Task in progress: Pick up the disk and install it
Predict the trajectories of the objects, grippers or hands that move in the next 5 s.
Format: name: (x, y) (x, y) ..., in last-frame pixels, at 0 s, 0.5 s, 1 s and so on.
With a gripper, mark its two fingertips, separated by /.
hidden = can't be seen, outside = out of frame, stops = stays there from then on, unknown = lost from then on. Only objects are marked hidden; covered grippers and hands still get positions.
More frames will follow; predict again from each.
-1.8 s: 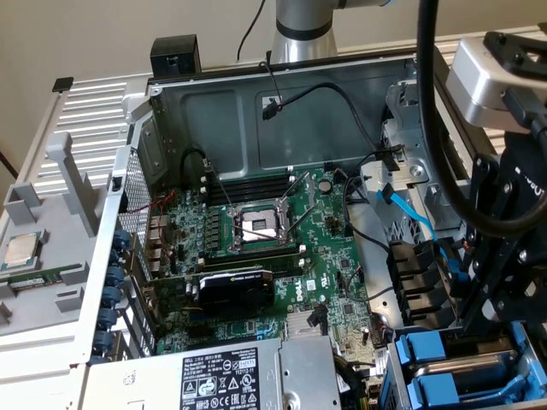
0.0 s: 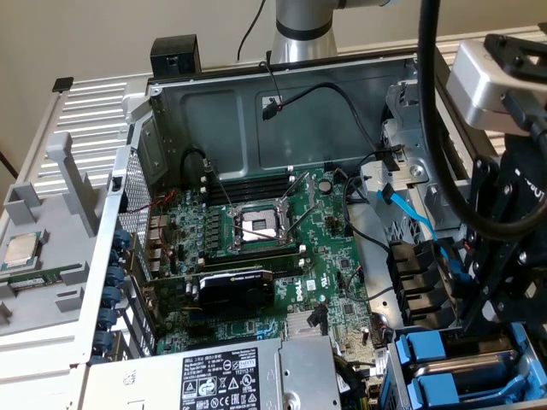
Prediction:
black robot gripper: (470, 325)/(476, 335) (470, 326)/(476, 335) (470, 327)/(476, 336) (469, 327)/(475, 337) (469, 327)/(475, 337) (472, 326)/(478, 335) (477, 320)/(484, 330) (484, 302)/(492, 312) (488, 279)/(499, 292) (489, 256)/(504, 274) (481, 243)/(501, 272)

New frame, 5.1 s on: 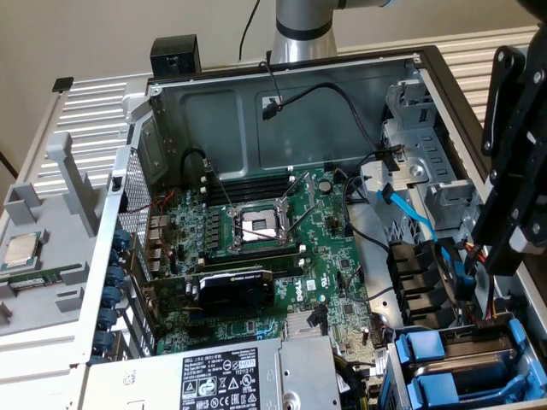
black robot gripper: (480, 241)/(500, 272) (480, 241)/(500, 272) (480, 241)/(500, 272) (475, 242)/(496, 273) (470, 243)/(490, 274) (466, 245)/(485, 276) (459, 245)/(477, 273) (455, 247)/(473, 275) (453, 254)/(470, 283) (451, 261)/(467, 289) (450, 268)/(465, 295)

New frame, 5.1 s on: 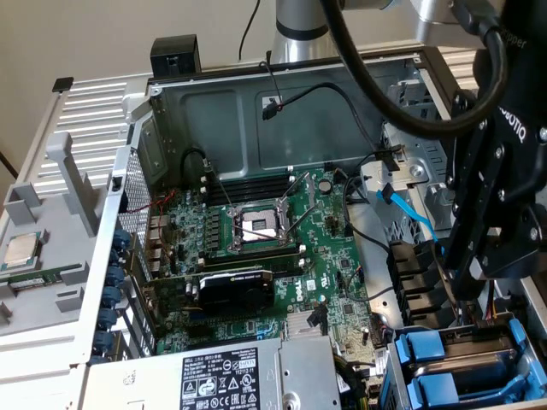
black robot gripper: (450, 269)/(465, 296) (449, 272)/(464, 299) (449, 273)/(463, 301) (450, 278)/(462, 300) (452, 282)/(461, 298) (453, 286)/(461, 296) (453, 286)/(461, 296) (454, 287)/(462, 298) (456, 290)/(463, 300) (457, 291)/(464, 302) (458, 293)/(466, 304)

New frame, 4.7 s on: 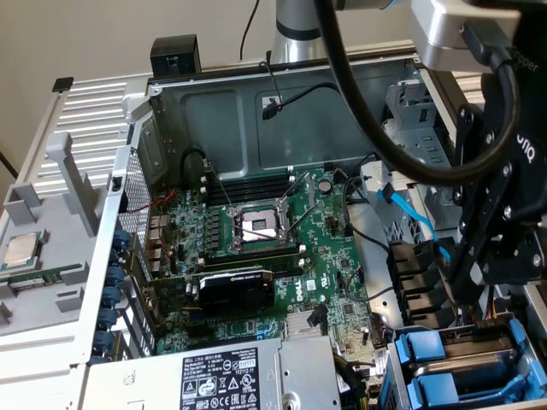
black robot gripper: (457, 292)/(465, 302) (459, 294)/(467, 305) (460, 296)/(468, 306) (460, 296)/(468, 306) (460, 296)/(468, 306) (461, 298)/(468, 309) (462, 303)/(470, 313) (464, 307)/(471, 318) stops

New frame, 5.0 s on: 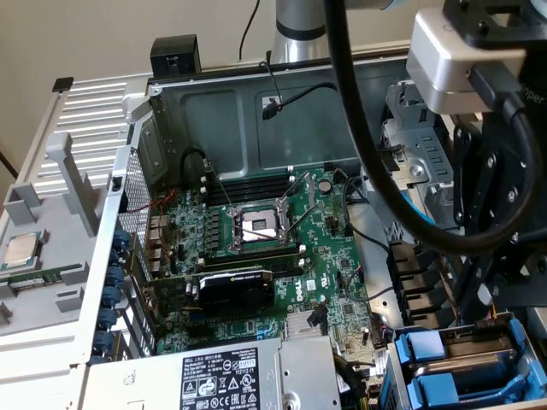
black robot gripper: (465, 310)/(472, 320) (465, 310)/(472, 320) (465, 310)/(472, 320) (466, 310)/(473, 320) (463, 315)/(469, 326) (460, 320)/(466, 331) stops

